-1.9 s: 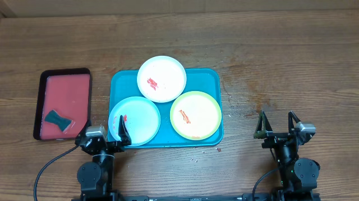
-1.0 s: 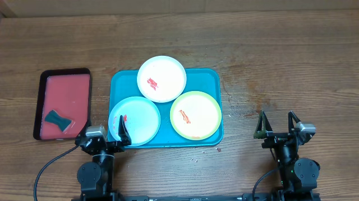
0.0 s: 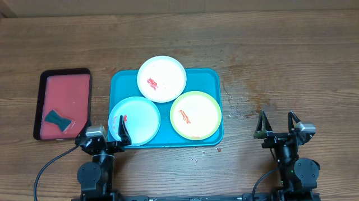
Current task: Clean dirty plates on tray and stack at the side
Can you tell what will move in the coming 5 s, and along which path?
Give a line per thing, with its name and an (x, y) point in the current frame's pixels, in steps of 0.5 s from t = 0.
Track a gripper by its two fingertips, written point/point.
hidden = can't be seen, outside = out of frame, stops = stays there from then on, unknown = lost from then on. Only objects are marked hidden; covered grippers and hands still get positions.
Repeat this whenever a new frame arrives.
green and pink sponge: (59, 121) (59, 121) (59, 121) (59, 121) (59, 121) (59, 121) (59, 121) (59, 121) (60, 115) (61, 106) (64, 97)
robot's left gripper: (91, 120)/(120, 117) (91, 120)/(120, 117) (91, 120)/(120, 117) (99, 116)/(126, 115) (75, 112)/(109, 109) (62, 93)/(96, 81) (27, 123)/(39, 93) (40, 130)/(49, 103) (45, 123)/(53, 104) (56, 117)/(57, 115) (60, 86)/(62, 79)

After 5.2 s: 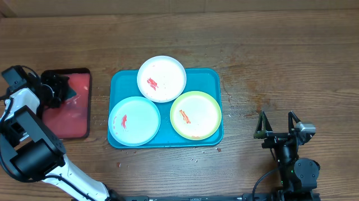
robot's left gripper: (64, 93)/(68, 77) (67, 97)/(69, 92) (67, 104)/(73, 89) (66, 105)/(78, 87) (72, 98)/(73, 97) (56, 99)/(75, 83) (58, 94)/(73, 81) (60, 96)/(73, 86) (74, 96)/(74, 96) (60, 97)/(73, 86) (68, 97)/(68, 97)

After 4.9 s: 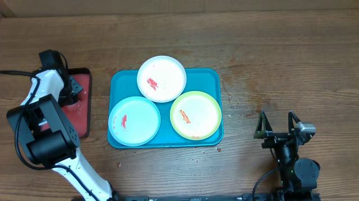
green and pink sponge: (71, 99) (58, 84) (62, 96) (52, 93) (48, 95) (72, 103) (112, 113) (143, 121) stops
robot's left gripper: (69, 97)/(69, 97) (53, 79)/(53, 79) (59, 93)/(59, 93) (58, 104)/(58, 104) (60, 111)/(60, 111) (60, 93)/(60, 93) (137, 111)/(138, 111) (139, 119)/(145, 118) (122, 104)/(144, 96) (88, 102)/(113, 84) (89, 103)/(114, 84)
robot's right gripper: (262, 112)/(289, 112) (262, 112)/(289, 112) (262, 112)/(289, 112) (262, 112)/(289, 112) (262, 112)/(289, 112) (262, 112)/(289, 112) (262, 112)/(289, 112) (262, 112)/(289, 112) (262, 112)/(289, 112) (271, 119)/(298, 104) (273, 83)/(306, 76)

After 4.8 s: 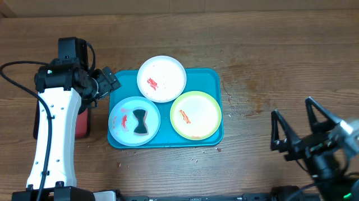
robot's left gripper: (89, 103)/(114, 84) (89, 104)/(114, 86) (89, 105)/(114, 86) (89, 105)/(114, 87) (97, 104)/(119, 91) (131, 118)/(142, 113) (134, 120)/(144, 117) (137, 122)/(143, 120) (132, 121)/(141, 118) (134, 120)/(141, 118) (136, 122)/(141, 121)
robot's right gripper: (274, 108)/(307, 97) (239, 60)/(252, 59) (165, 100)/(176, 99) (155, 111)/(164, 110) (158, 114)/(164, 113) stops

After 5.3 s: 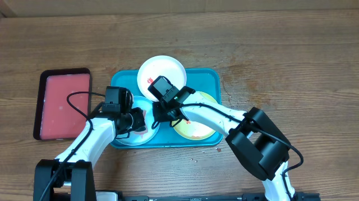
green and pink sponge: (140, 122) (140, 122) (130, 124) (125, 117) (135, 116) (117, 126) (98, 122) (80, 119) (65, 116) stops
light blue plate: (134, 121) (134, 121) (134, 121) (134, 121) (134, 121) (131, 123) (130, 102) (130, 81) (129, 66) (136, 73) (163, 69)
robot's left gripper: (139, 120)/(139, 120) (139, 119)/(140, 119) (122, 124)/(122, 124) (126, 106)/(126, 106) (132, 112)/(132, 112) (110, 125)/(110, 125) (88, 94)/(88, 94) (54, 109)/(54, 109) (60, 110)/(61, 110) stops
robot's right gripper: (159, 116)/(164, 116) (159, 119)/(160, 119) (160, 118)/(160, 118) (160, 118)/(160, 118) (160, 117)/(160, 117) (159, 118)/(159, 118) (159, 106)/(159, 106) (160, 61)/(160, 61) (149, 66)/(149, 66) (158, 70)/(158, 70) (173, 57)/(173, 57)

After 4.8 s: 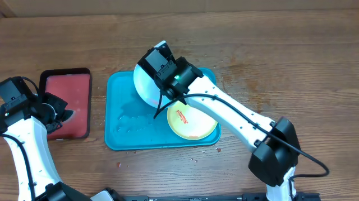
green and pink sponge: (65, 116) (65, 116) (65, 116) (65, 116) (65, 116) (66, 115) (69, 113) (70, 112) stops
light blue plate: (155, 83) (174, 47) (171, 65) (217, 49) (249, 71) (254, 79) stops
white plate: (159, 78) (159, 78) (159, 78) (159, 78) (159, 78) (159, 78) (159, 78) (156, 79) (145, 83) stops
robot's left gripper: (61, 110)/(61, 110) (61, 110)/(61, 110) (61, 110)/(61, 110) (61, 110)/(61, 110) (61, 110)/(61, 110) (62, 110)/(62, 109) (66, 106)/(66, 106) stops
robot's right gripper: (178, 69)/(178, 69) (193, 46)/(193, 46) (182, 59)/(182, 59) (240, 50)/(240, 50) (280, 80)/(281, 80) (258, 68)/(276, 81) (182, 64)/(203, 56) (174, 76)/(185, 73) (156, 99)/(169, 94) (151, 72)/(165, 65) (154, 78)/(167, 70)

